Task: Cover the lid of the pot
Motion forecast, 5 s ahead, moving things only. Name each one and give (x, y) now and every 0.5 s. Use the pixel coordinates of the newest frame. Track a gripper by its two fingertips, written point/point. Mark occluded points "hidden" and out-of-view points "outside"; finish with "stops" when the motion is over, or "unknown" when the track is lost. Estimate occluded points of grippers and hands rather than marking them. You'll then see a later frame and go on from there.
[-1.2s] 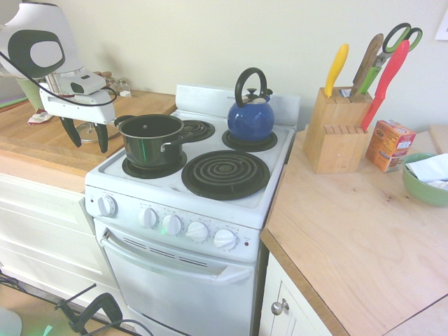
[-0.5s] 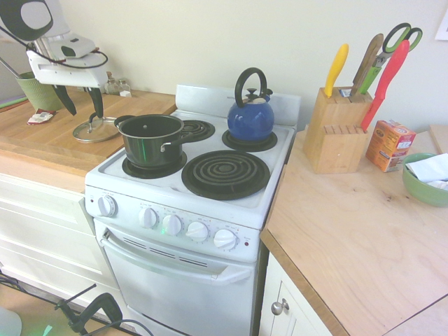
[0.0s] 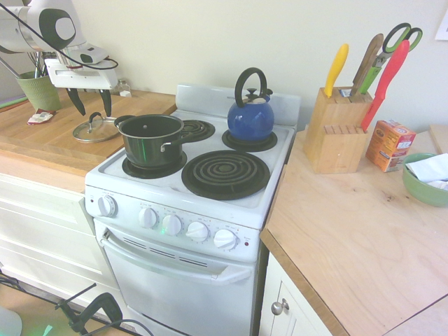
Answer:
glass pot lid: (97, 129) (97, 129) (97, 129) (97, 129) (98, 129) (101, 124) (105, 95) (117, 86) (135, 96) (146, 109) (149, 118)
gripper: (108, 115)/(86, 113) (109, 115)/(87, 114) (109, 120)/(86, 119) (105, 120)/(89, 119) (101, 121)/(93, 121) (102, 120)/(102, 120) (105, 85)/(105, 85) (126, 55)/(126, 55) (138, 83)/(138, 83) (151, 97)/(151, 97) (152, 108)/(152, 108)

